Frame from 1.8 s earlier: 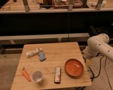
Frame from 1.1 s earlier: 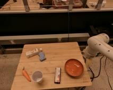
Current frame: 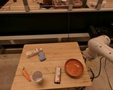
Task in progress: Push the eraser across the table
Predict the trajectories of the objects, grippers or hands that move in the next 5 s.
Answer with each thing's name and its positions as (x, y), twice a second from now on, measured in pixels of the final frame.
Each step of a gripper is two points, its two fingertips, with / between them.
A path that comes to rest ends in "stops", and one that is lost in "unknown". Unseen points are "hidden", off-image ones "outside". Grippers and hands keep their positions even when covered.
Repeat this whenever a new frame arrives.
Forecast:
robot's right gripper: (87, 66)/(84, 53) (87, 67)/(83, 54) (87, 69)/(83, 55) (87, 70)/(83, 56) (87, 70)/(83, 57) (87, 71)/(82, 57) (87, 72)/(82, 58) (87, 73)/(82, 58) (86, 73)/(82, 59) (86, 74)/(81, 59) (85, 74)/(80, 60)

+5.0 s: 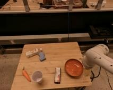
robot's right gripper: (85, 74)/(80, 60) (85, 74)/(80, 60) (84, 75)/(79, 60) (84, 75)/(78, 61) (83, 75)/(77, 61) (82, 75)/(76, 61) (82, 76)/(75, 62) (81, 76)/(74, 62) (80, 76)/(73, 62) (80, 77)/(73, 63) (79, 77)/(72, 63)

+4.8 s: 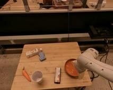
robot's right gripper: (79, 77)/(72, 63) (79, 77)/(72, 63) (79, 77)/(71, 63) (78, 77)/(71, 64) (78, 78)/(71, 64) (77, 77)/(71, 65) (75, 76)/(71, 67) (72, 73)/(71, 71) (72, 75)/(71, 74) (72, 76)/(71, 75) (71, 78)/(70, 76)

